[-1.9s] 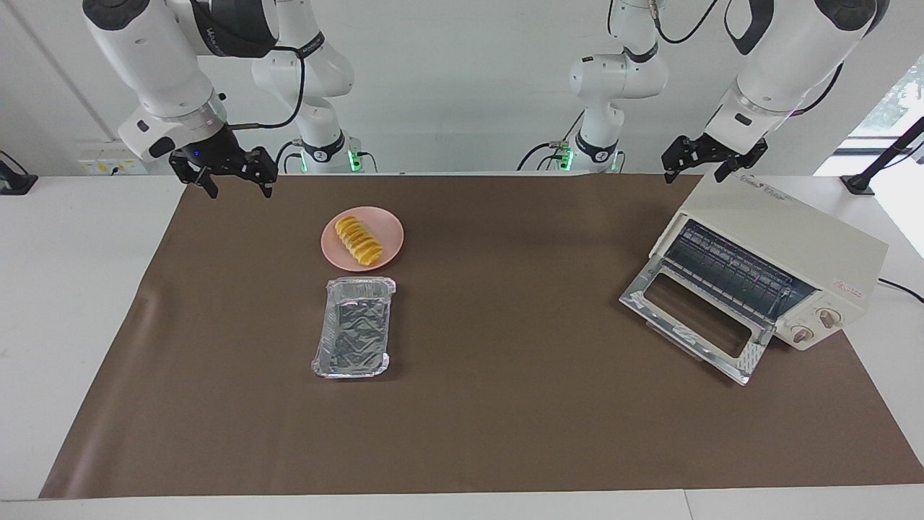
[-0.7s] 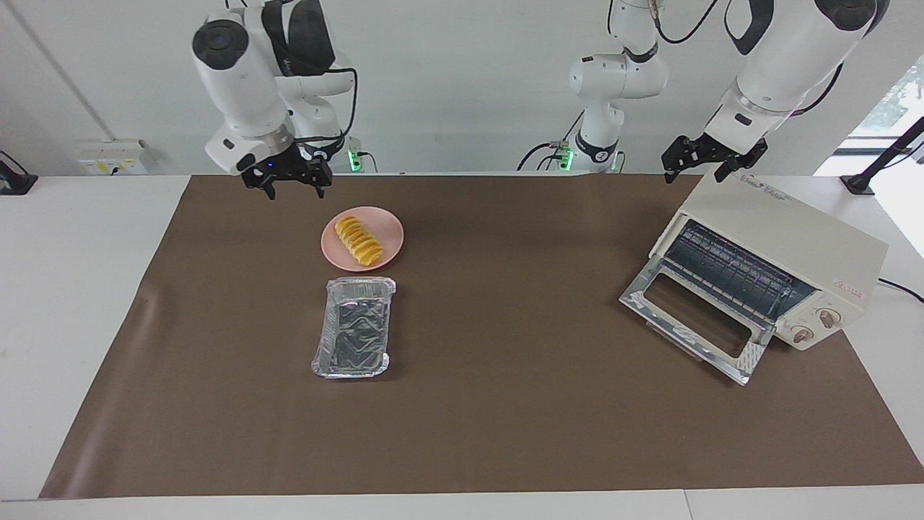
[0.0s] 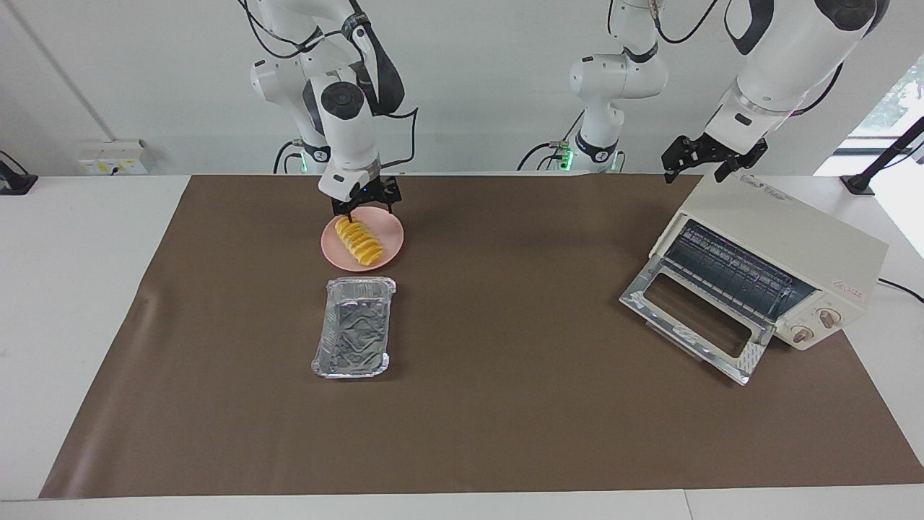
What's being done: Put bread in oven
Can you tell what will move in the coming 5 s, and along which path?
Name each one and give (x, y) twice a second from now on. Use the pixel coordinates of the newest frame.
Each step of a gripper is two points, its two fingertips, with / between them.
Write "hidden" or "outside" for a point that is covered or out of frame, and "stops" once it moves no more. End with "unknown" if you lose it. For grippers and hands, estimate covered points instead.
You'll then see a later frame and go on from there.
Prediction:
ridged yellow bread: (358, 240) (358, 240) (361, 240) (349, 234) (322, 234) (344, 282) (361, 317) (366, 332) (369, 327) stops
robot's right gripper: (353, 230)/(387, 216) (347, 243)/(376, 224) (354, 241)/(370, 230) (352, 229)/(356, 227) (311, 232)/(315, 230) (356, 283)/(360, 283) (362, 312)/(366, 311) (365, 323)/(369, 323) (355, 321)/(373, 318) (301, 309)/(346, 302) (303, 322)/(342, 316)

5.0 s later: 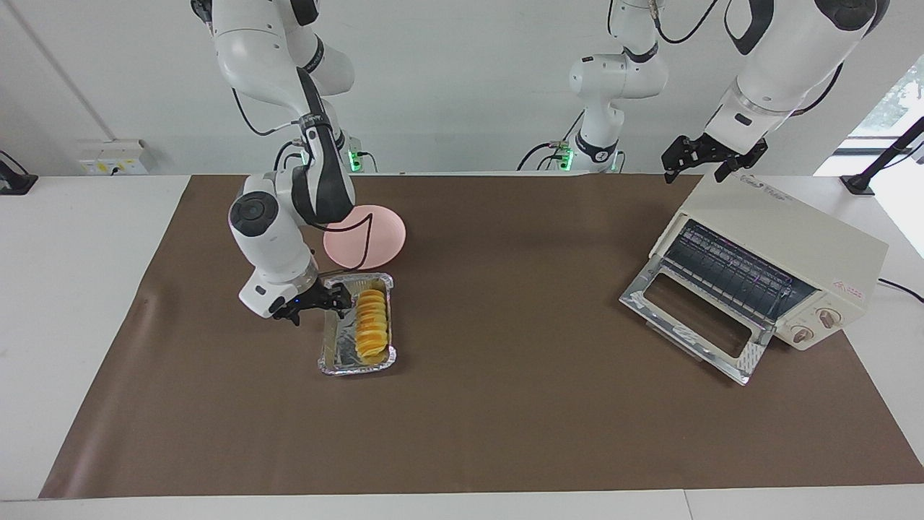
ridged yellow bread: (371, 324) (371, 324) (437, 310) (497, 304) (517, 311) stops
aluminium foil tray: (358, 324) (358, 324) (429, 310) (494, 304) (512, 309) stops
robot's left gripper: (671, 179)/(717, 177) (671, 179)/(717, 177) (671, 179)/(717, 177) (671, 179)/(717, 177) (671, 179)/(717, 177) (671, 179)/(717, 177) (668, 178)/(715, 177) (641, 185)/(689, 185) (506, 240)/(553, 241) (458, 297)/(500, 295) (461, 315)/(495, 311)
robot's right gripper: (303, 322)/(342, 316) (325, 321)/(332, 320) (374, 314)/(374, 314) (473, 295)/(473, 295) (475, 307)/(480, 306) (416, 284)/(458, 279) (286, 225)/(336, 220) (246, 220)/(295, 218) (238, 222)/(287, 221) stops

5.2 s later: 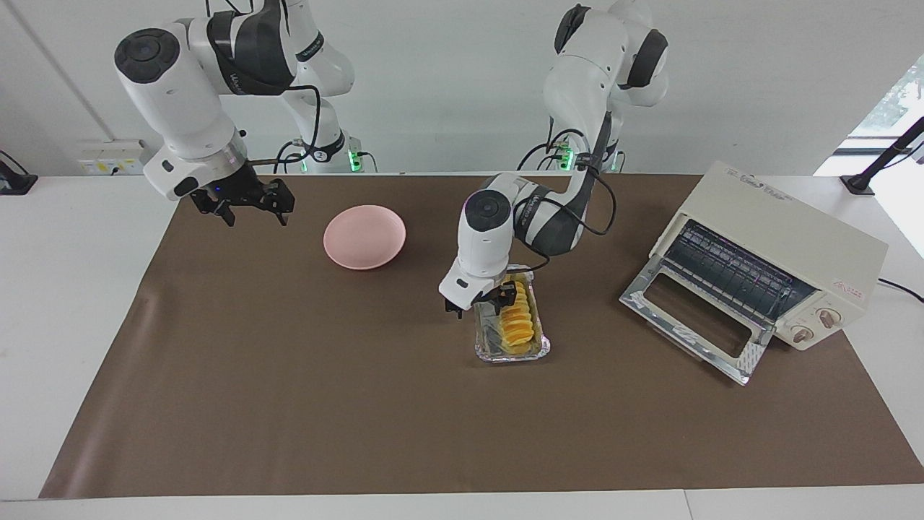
ridged yellow bread: (514, 315) (518, 312) (557, 308) (644, 301) (703, 291) (719, 275) (724, 269) (732, 264) stops
aluminium foil tray: (508, 312) (514, 311) (553, 308) (643, 304) (702, 296) (717, 280) (723, 275) (730, 269) stops
robot's left gripper: (461, 315)/(493, 311) (480, 314)/(480, 314) (517, 306)/(517, 306) (633, 318)/(634, 317) (696, 307)/(697, 307) (703, 293)/(703, 292) (713, 283)/(714, 282) (718, 282)/(720, 280) (709, 294)/(736, 273) (738, 255)/(781, 239) (719, 211)/(768, 208)

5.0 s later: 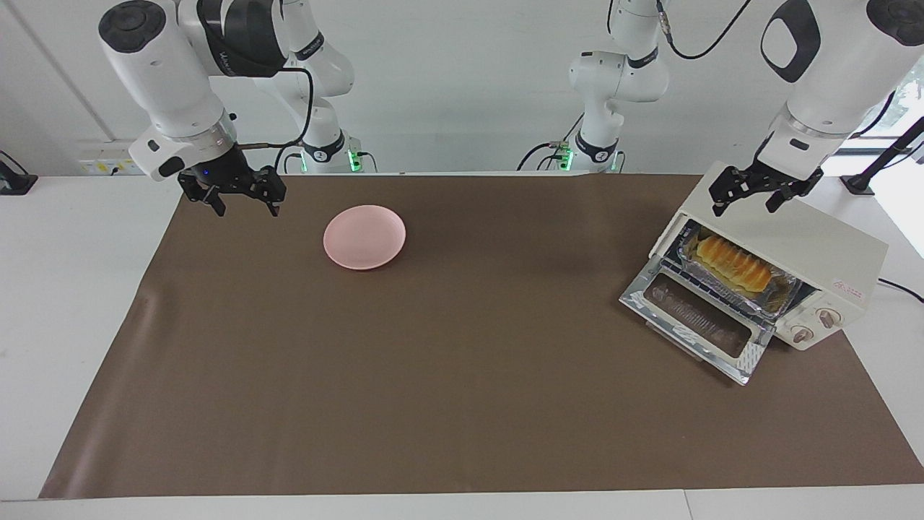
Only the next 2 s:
robot's left gripper: (721, 212)/(771, 208) (699, 199)/(746, 198) (688, 190)/(736, 191) (682, 187)/(731, 189) (676, 191)/(724, 193)

